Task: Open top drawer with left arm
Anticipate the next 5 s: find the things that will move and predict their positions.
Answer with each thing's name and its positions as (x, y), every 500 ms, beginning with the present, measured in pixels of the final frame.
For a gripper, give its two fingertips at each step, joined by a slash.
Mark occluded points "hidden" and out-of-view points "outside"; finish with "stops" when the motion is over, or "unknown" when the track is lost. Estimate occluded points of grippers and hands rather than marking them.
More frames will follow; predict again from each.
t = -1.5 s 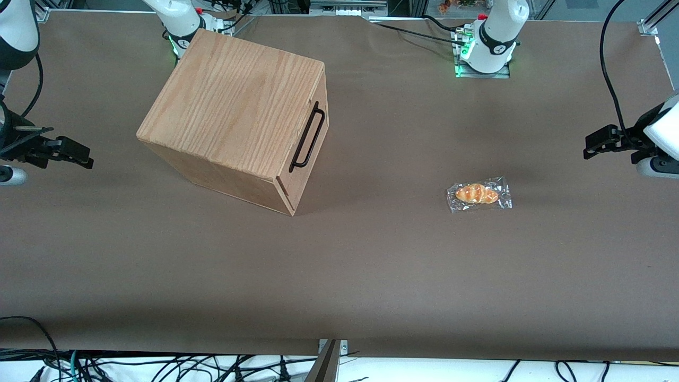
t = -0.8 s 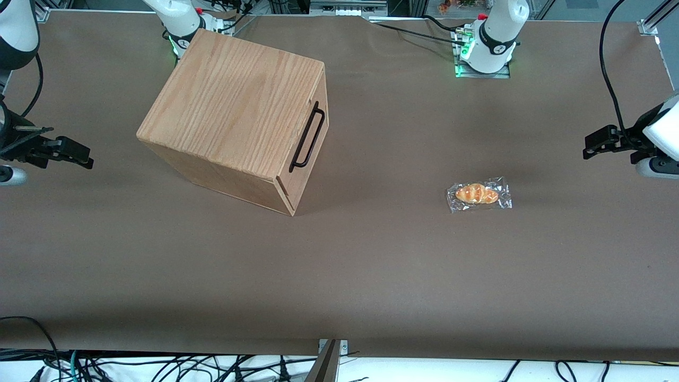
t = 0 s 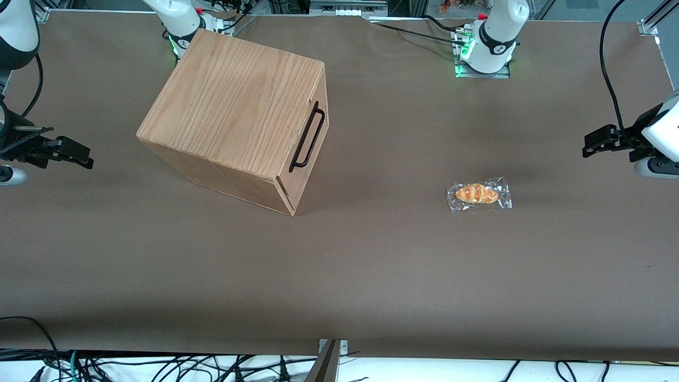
right gripper: (584, 155)/(586, 139) (570, 154)/(572, 139) (556, 153)/(558, 138) (524, 150)/(524, 136) (484, 142)/(482, 128) (444, 133)/(439, 119) (405, 127)/(398, 113) (375, 126)/(367, 112) (346, 132)/(339, 119) (331, 139)/(325, 126) (316, 139)/(312, 127)

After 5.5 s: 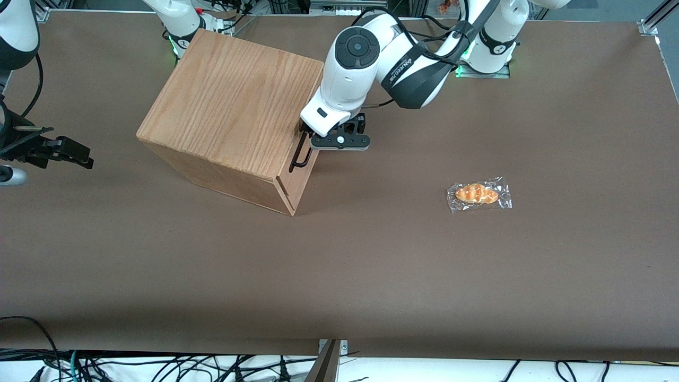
wooden top drawer with black handle: (261, 127) (261, 127) (261, 127) (261, 127) (261, 127) (262, 127) (267, 129) (279, 132) (287, 135) (294, 137) (299, 138)
right gripper: (307, 138)/(303, 128) (306, 138)/(302, 129) (306, 140)/(303, 131) (306, 141)/(303, 132) (307, 141)/(304, 133) (308, 141)/(305, 133) (313, 143)/(310, 136) (325, 148)/(322, 140) (334, 151)/(331, 144) (342, 154)/(338, 147) (347, 156)/(344, 149)

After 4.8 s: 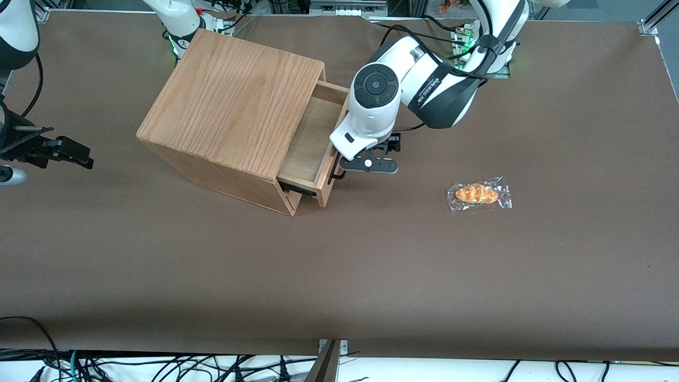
right gripper: (346, 156)/(343, 149) (348, 157)/(345, 149) (351, 157)/(348, 150) (353, 158)/(350, 150) (358, 154)/(354, 145) (378, 153)/(372, 141) (442, 160)/(435, 147) (507, 176)/(504, 164) (540, 175)/(539, 162) (573, 174)/(573, 159) (592, 175)/(593, 160)

